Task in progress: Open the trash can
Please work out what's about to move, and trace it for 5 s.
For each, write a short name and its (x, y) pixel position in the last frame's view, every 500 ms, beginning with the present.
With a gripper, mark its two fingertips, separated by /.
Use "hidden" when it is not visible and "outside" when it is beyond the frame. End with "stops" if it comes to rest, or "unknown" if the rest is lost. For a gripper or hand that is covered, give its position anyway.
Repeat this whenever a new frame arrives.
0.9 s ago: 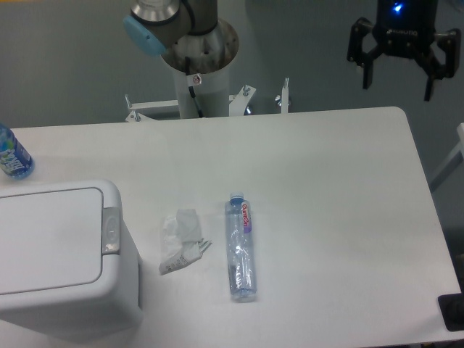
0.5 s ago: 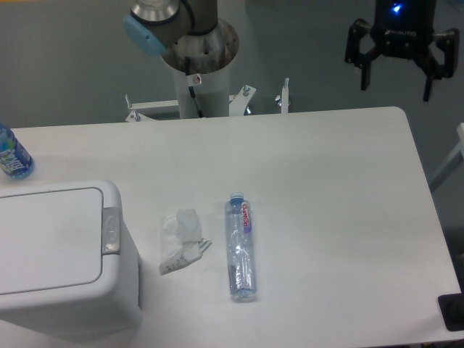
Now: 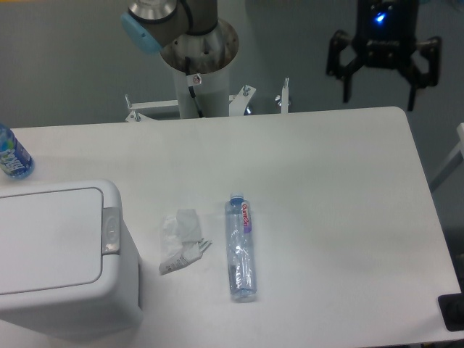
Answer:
gripper: (409, 105)/(350, 97) (352, 149)/(290, 148) (251, 202)/(192, 203) (201, 228)/(141, 230) (178, 238)/(119, 237) (176, 238)/(117, 238) (176, 239)/(118, 239) (173, 239)/(115, 239) (173, 239)/(115, 239) (174, 240)/(112, 238) (269, 211)/(204, 219)

